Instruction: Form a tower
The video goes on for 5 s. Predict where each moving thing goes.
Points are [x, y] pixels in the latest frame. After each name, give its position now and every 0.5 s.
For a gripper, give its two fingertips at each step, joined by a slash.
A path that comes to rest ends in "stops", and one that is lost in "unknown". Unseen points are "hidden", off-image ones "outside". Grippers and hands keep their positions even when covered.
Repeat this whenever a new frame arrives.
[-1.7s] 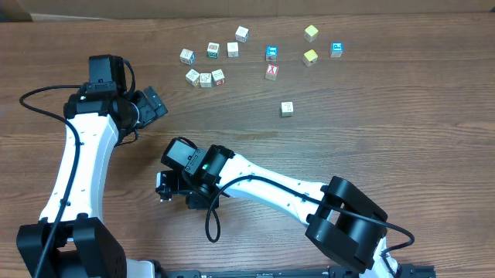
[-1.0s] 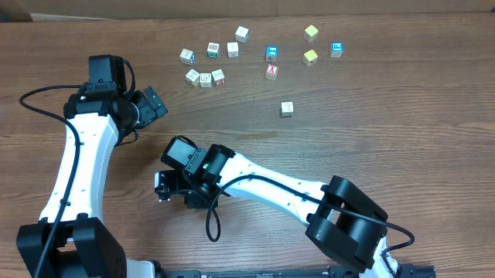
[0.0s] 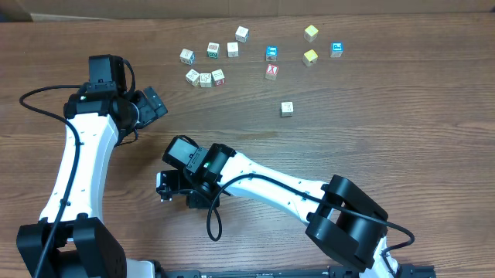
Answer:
robot's right gripper: [196, 201]/[196, 189] [196, 201]/[196, 189] [197, 201]/[196, 190] [197, 200]/[197, 190] [199, 206]/[197, 182] [198, 207]/[197, 183] [199, 209]/[197, 186] [200, 207]/[199, 192] [199, 205]/[199, 192] [200, 211]/[199, 192] [199, 211]/[198, 194]

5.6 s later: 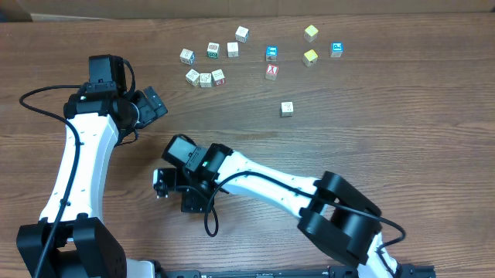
robot's left gripper: [126, 130]/[158, 108] [126, 130]/[158, 108] [133, 153]/[153, 141] [159, 190]/[159, 190] [185, 202]/[186, 202] [187, 201]/[188, 201] [189, 201]/[191, 201] [189, 200]/[192, 200] [175, 200]/[182, 199] [166, 160]/[170, 159] [166, 179]/[166, 179]
robot's right gripper: [190, 208]/[190, 180] [202, 151]/[215, 124] [304, 92]/[336, 90] [340, 84]/[372, 89] stops

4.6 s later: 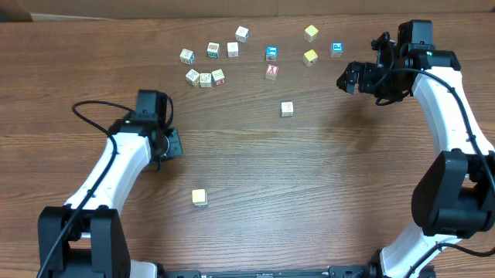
robot's left gripper: [164, 152]/[166, 152] [168, 187]/[169, 187] [181, 190]/[181, 190] [190, 194]/[191, 194] [191, 196]/[192, 196] [194, 197]/[195, 197] [180, 197]/[185, 196] [152, 81]/[162, 79] [173, 56]/[182, 54] [185, 73]/[196, 72] [181, 74]/[196, 74]

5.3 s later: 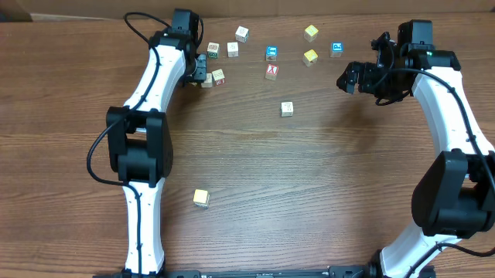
robot's left gripper: [183, 75]/[197, 75] [183, 78]/[197, 79] [185, 74]/[195, 75] [185, 78]/[194, 79] [173, 72]/[180, 72] [147, 95]/[155, 94] [160, 141]/[168, 140] [190, 182]/[197, 182] [195, 190]/[202, 190] stops

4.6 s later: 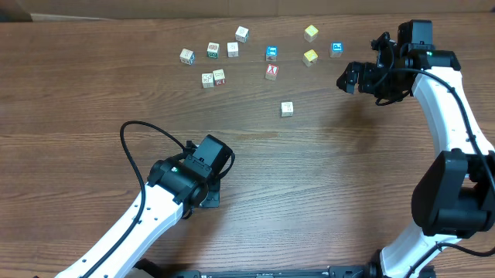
robot's left gripper: [195, 193]/[202, 193] [195, 192]/[202, 193] [195, 192]/[202, 193] [195, 192]/[202, 193] [195, 192]/[202, 193] [194, 194]/[201, 194] [192, 194]/[203, 194] [184, 193]/[211, 195] [189, 199]/[214, 202] [192, 199]/[213, 201] [194, 200]/[217, 201]

